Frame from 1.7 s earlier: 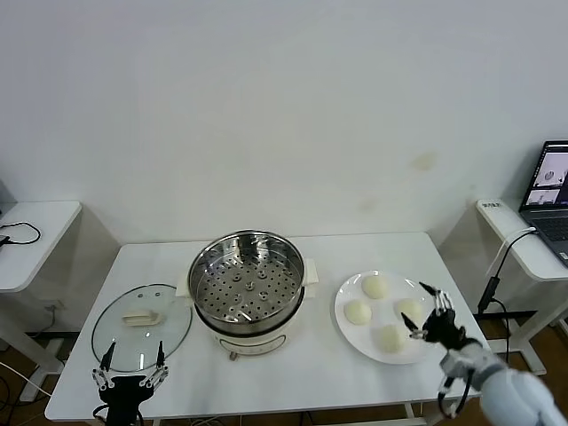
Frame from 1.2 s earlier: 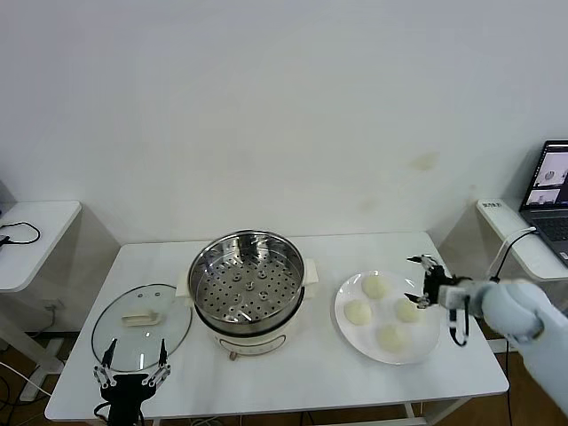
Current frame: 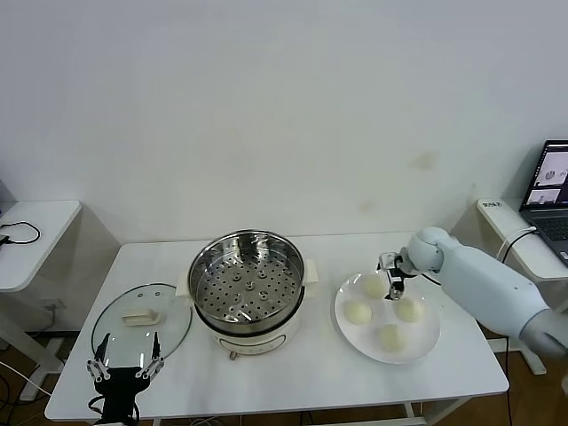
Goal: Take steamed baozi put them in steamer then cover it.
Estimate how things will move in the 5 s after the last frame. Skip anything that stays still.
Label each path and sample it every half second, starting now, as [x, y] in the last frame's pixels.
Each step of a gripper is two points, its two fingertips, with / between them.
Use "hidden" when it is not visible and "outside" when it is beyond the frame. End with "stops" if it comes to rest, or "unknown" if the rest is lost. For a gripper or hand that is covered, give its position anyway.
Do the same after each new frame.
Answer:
white baozi: [375, 287] [375, 285] [375, 284] [369, 258] [329, 231] [282, 233] [261, 246] [244, 256] stops
robot's left gripper: [109, 335]/[156, 334] [109, 335]/[155, 334] [109, 335]/[155, 334] [111, 330]/[157, 330] [105, 327]/[152, 326] [97, 329]/[145, 327] [95, 333]/[142, 330] [96, 332]/[143, 329] [97, 328]/[145, 326] [96, 316]/[144, 316] [97, 312]/[145, 313]
robot's right gripper: [378, 271]/[384, 299] [375, 276]/[380, 298] [378, 272]/[383, 292] [365, 241]/[371, 262] [309, 212]/[318, 235] [252, 229]/[268, 247] [233, 247]/[254, 258] [233, 249]/[259, 259] [233, 236]/[262, 251] [276, 219]/[297, 247] [356, 251]/[370, 284]

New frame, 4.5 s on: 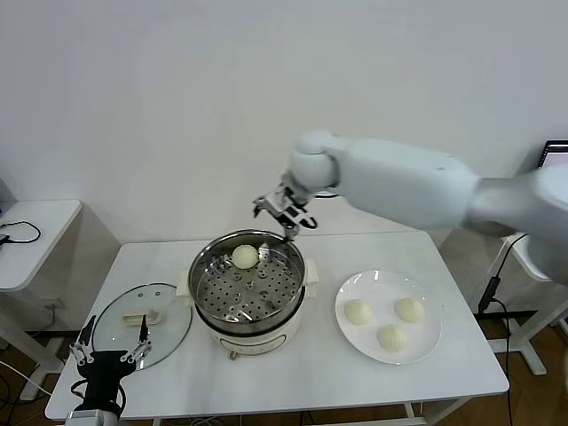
white baozi: [358, 311] [358, 311] [358, 311] [358, 311] [357, 311] [356, 303] [351, 268] [324, 250] [263, 257] [226, 270] [217, 277]
robot's left gripper: [96, 316]/[144, 316] [97, 312]/[145, 313] [94, 316]/[141, 316] [86, 315]/[135, 316] [86, 315]/[134, 315] [87, 314]/[135, 314] [94, 310]/[142, 311] [94, 306]/[142, 307] [85, 307]/[135, 307] stops
robot's right gripper: [276, 219]/[297, 247] [356, 251]/[370, 284] [372, 286]/[383, 318] [363, 296]/[372, 327] [355, 301]/[362, 327] [358, 298]/[363, 317] [359, 259]/[364, 281] [310, 228]/[315, 252] [253, 248]/[256, 272] [222, 265]/[224, 288] [218, 262]/[221, 292]

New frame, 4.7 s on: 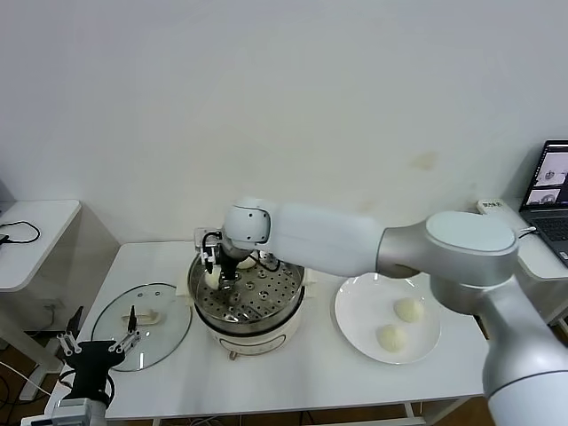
white baozi: [391, 338] [391, 338] [391, 338] [391, 338] [391, 338] [391, 338] [391, 338] [393, 331] [390, 299] [342, 273] [284, 250]
robot's left gripper: [83, 307]/[133, 307] [84, 306]/[134, 306] [87, 305]/[136, 305] [98, 313]/[146, 313] [98, 319]/[145, 319] [98, 321]/[145, 321] [97, 321]/[144, 322] [97, 322]/[144, 322] [99, 318]/[146, 318] [96, 317]/[144, 318] [86, 317]/[135, 316]
robot's right gripper: [218, 268]/[220, 290] [224, 256]/[228, 288] [281, 240]/[292, 273] [362, 272]/[377, 305] [389, 303]/[404, 336] [393, 319]/[407, 351] [387, 322]/[398, 352] [388, 323]/[397, 344] [387, 288]/[394, 312] [346, 233]/[355, 257] [274, 244]/[287, 267]

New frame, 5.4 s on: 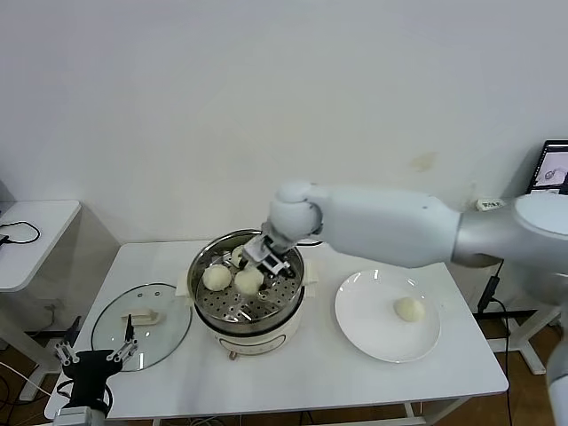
white baozi: [248, 280] [236, 302] stops
white baozi: [409, 310] [409, 310] [409, 310] [409, 310] [409, 310] [409, 310] [409, 310] [410, 309] [411, 306] [412, 304] [395, 272]
robot's right gripper: [240, 276]/[258, 295] [225, 296]/[248, 310] [221, 291]/[253, 307] [250, 252]/[277, 277] [329, 240]/[343, 273] [388, 266]/[397, 298] [409, 287]/[416, 319] [409, 293]/[414, 323] [407, 299]/[411, 322] [410, 296]/[414, 317] [395, 260]/[398, 282]

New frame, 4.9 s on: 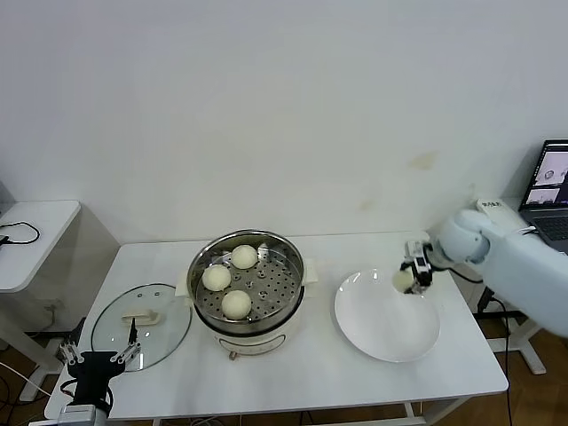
white baozi: [405, 280] [354, 239] [285, 248] [276, 261] [267, 275] stops
robot's left gripper: [86, 319]/[134, 319] [85, 315]/[133, 315] [84, 314]/[132, 313] [82, 314]/[130, 313] [84, 313]/[132, 313] [81, 313]/[129, 312] [85, 316]/[132, 315] [84, 311]/[130, 315] [94, 307]/[119, 327] [118, 309]/[128, 330] [131, 296]/[137, 317]
robot's right gripper: [401, 270]/[405, 292] [349, 228]/[353, 252] [284, 238]/[286, 263] [267, 261]/[268, 285] [267, 259]/[268, 290] [272, 236]/[270, 270] [283, 206]/[264, 237] [361, 207]/[329, 223] [460, 268]/[422, 271] [496, 304]/[455, 302] [505, 319]/[464, 316]

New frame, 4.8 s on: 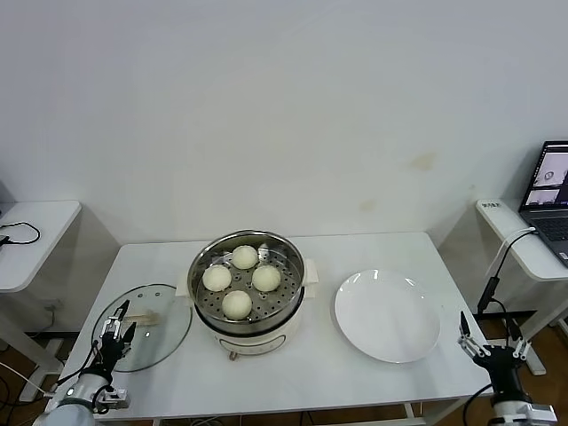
glass lid with cream handle: [142, 328] [142, 328] [143, 325] [142, 324] [132, 323] [107, 318] [105, 304] [157, 281] [209, 273] [234, 274] [246, 276]
robot's left gripper: [127, 301]/[135, 323] [133, 289]/[139, 311] [133, 285]/[139, 305] [139, 292]/[141, 299] [134, 295]/[134, 297] [106, 288]/[107, 290] [82, 268]/[83, 270] [141, 244]/[143, 247] [198, 237]/[200, 240] [232, 234]/[233, 237] [242, 236]/[242, 239]
robot's right gripper: [503, 314]/[462, 311] [508, 325]/[466, 321] [502, 329]/[461, 325] [497, 332]/[457, 328] [488, 331]/[449, 328] [475, 325]/[436, 325] [459, 321]/[421, 324] [444, 323]/[407, 328] [433, 329]/[397, 336] [420, 331]/[385, 339] [417, 332]/[382, 341]

